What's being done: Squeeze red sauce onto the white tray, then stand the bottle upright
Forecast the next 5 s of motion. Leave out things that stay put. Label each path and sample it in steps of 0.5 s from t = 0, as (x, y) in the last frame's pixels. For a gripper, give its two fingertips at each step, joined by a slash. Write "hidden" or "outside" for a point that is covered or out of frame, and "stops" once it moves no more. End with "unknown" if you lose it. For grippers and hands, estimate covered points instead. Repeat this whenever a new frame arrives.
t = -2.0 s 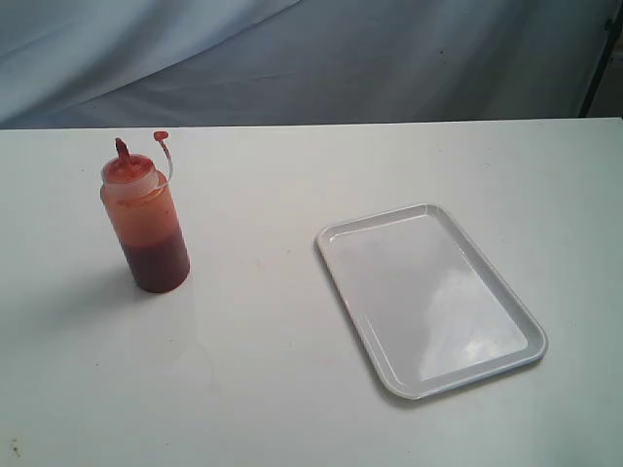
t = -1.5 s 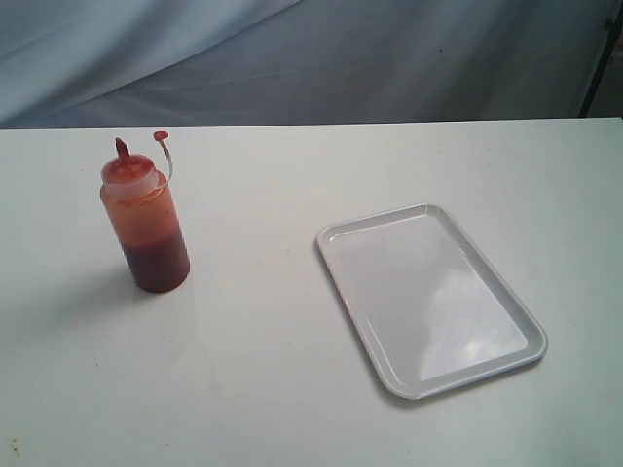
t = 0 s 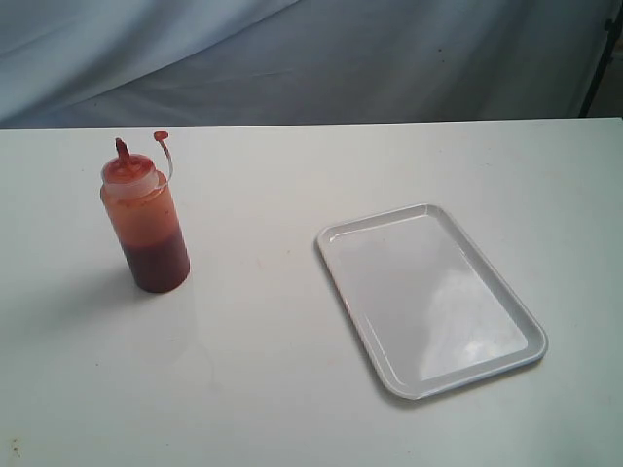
robot's left gripper: outside outside outside outside outside outside (10, 149)/(11, 149) (69, 209)/(69, 209) (110, 243)/(111, 243) (115, 272)/(115, 273) (112, 275)/(112, 275)

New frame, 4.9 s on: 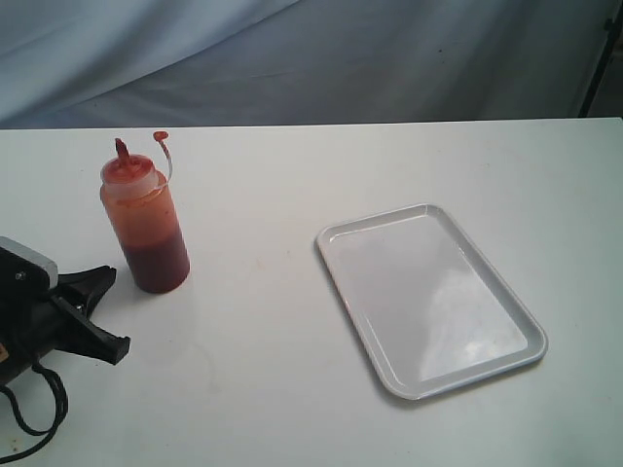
red sauce squeeze bottle: (145, 224) (145, 224) (145, 224) (145, 224) (145, 224) (145, 224) (146, 222) (149, 218) (149, 216) (151, 212) (154, 209)
robot's left gripper: (112, 275)/(112, 275) (96, 267)/(128, 283) (74, 259)/(151, 291) (79, 266)/(154, 292) (115, 261)/(181, 287) (143, 252)/(202, 275) (153, 240)/(209, 265) (153, 230)/(210, 254) (154, 221)/(211, 245) (154, 219)/(211, 243) (163, 226)/(201, 243)

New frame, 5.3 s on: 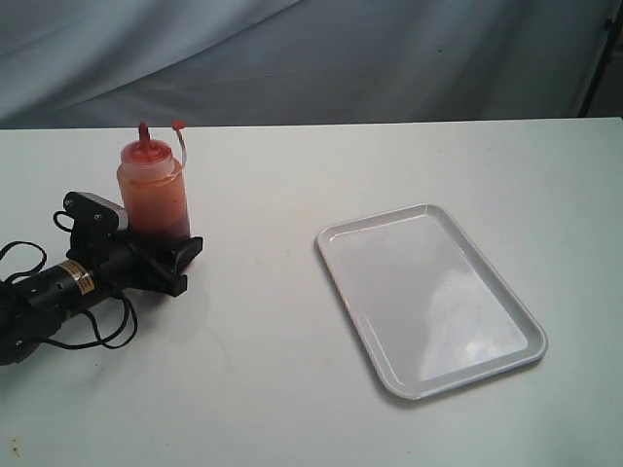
red sauce squeeze bottle: (156, 207) (161, 209) (176, 215) (185, 215) (184, 206) (206, 220) (235, 237) (249, 239) (248, 237) (247, 235) (254, 223)
robot's left gripper: (163, 226)/(201, 244) (165, 227)/(203, 245) (185, 231)/(218, 259) (204, 230)/(232, 263) (204, 213)/(231, 252) (202, 202)/(228, 251) (254, 220)/(272, 280) (258, 217)/(277, 276) (256, 215)/(276, 273) (255, 212)/(274, 271) (243, 198)/(267, 253)

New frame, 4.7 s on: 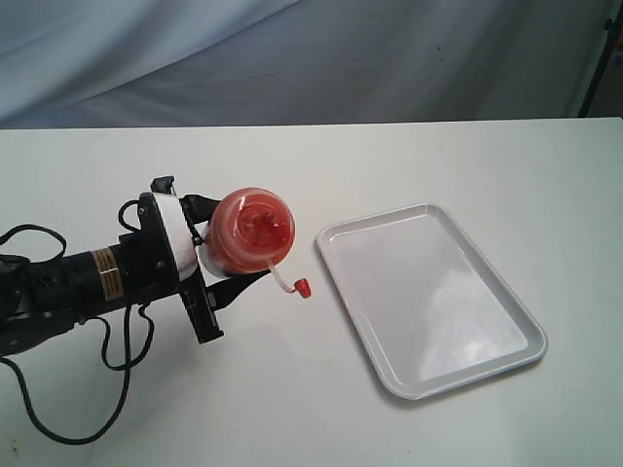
red sauce squeeze bottle: (246, 233) (260, 213) (294, 195) (316, 188) (338, 182) (348, 180) (348, 180) (349, 185) (354, 181) (355, 183) (364, 190)
robot's left gripper: (252, 209)/(273, 267) (248, 188)/(275, 241) (267, 170)/(294, 222) (272, 155)/(291, 209) (305, 128)/(317, 184) (309, 119)/(317, 175) (309, 119)/(317, 175) (312, 120)/(314, 174) (325, 100)/(322, 152) (329, 101)/(323, 151) (345, 106)/(335, 154)
robot's right gripper: outside outside outside outside (604, 310)/(604, 310) (577, 346)/outside (563, 360)/outside (569, 333)/outside (567, 329)/outside (541, 319)/outside (489, 263)/(574, 198)

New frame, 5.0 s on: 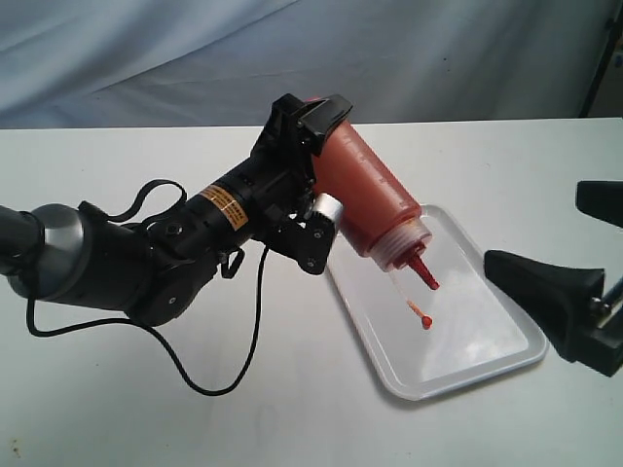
red sauce squeeze bottle: (364, 190) (368, 193) (370, 192) (377, 189) (382, 189) (383, 189) (383, 189) (380, 199) (377, 190) (384, 192) (385, 194)
robot's left gripper: (345, 106)/(335, 154) (351, 109)/(340, 157) (351, 107)/(340, 155) (355, 109)/(343, 156) (360, 114)/(345, 159) (362, 115)/(347, 160) (362, 115)/(347, 160) (364, 129)/(346, 172) (360, 123)/(343, 167) (363, 124)/(346, 168) (364, 125)/(347, 169)
robot's right gripper: (489, 263)/(574, 198) (430, 195)/(495, 130) (345, 242)/(398, 166) (338, 228)/(394, 166) (355, 223)/(394, 177) (355, 223)/(394, 178) (355, 223)/(393, 178) (353, 239)/(388, 197) (349, 226)/(385, 183) (345, 228)/(400, 169) (336, 222)/(395, 170)

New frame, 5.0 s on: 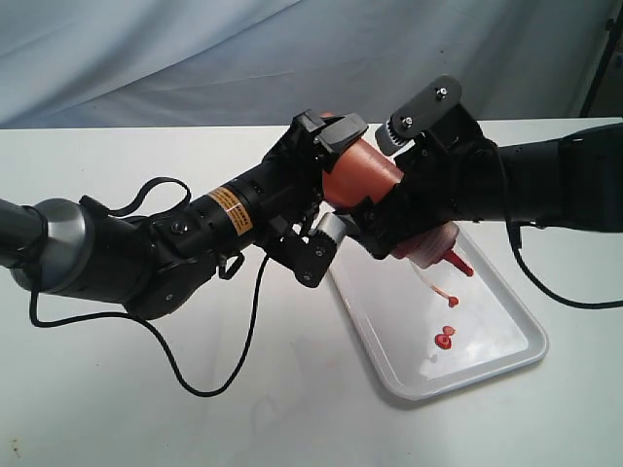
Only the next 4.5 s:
red sauce squeeze bottle: (385, 194) (386, 196) (386, 197) (386, 197) (385, 190) (364, 175) (345, 171) (327, 167) (304, 161) (251, 160)
robot's left gripper: (364, 125)/(347, 169) (369, 123)/(351, 166) (369, 123)/(351, 166) (369, 123)/(351, 166) (360, 118)/(346, 164) (332, 104)/(324, 153) (294, 103)/(297, 155) (278, 116)/(295, 171) (262, 139)/(298, 191) (223, 172)/(264, 208)
robot's right gripper: (336, 222)/(395, 170) (339, 214)/(379, 175) (340, 216)/(379, 175) (340, 216)/(379, 175) (339, 212)/(394, 156) (347, 156)/(413, 94) (429, 58)/(529, 1) (452, 49)/outside (485, 51)/outside (457, 57)/outside

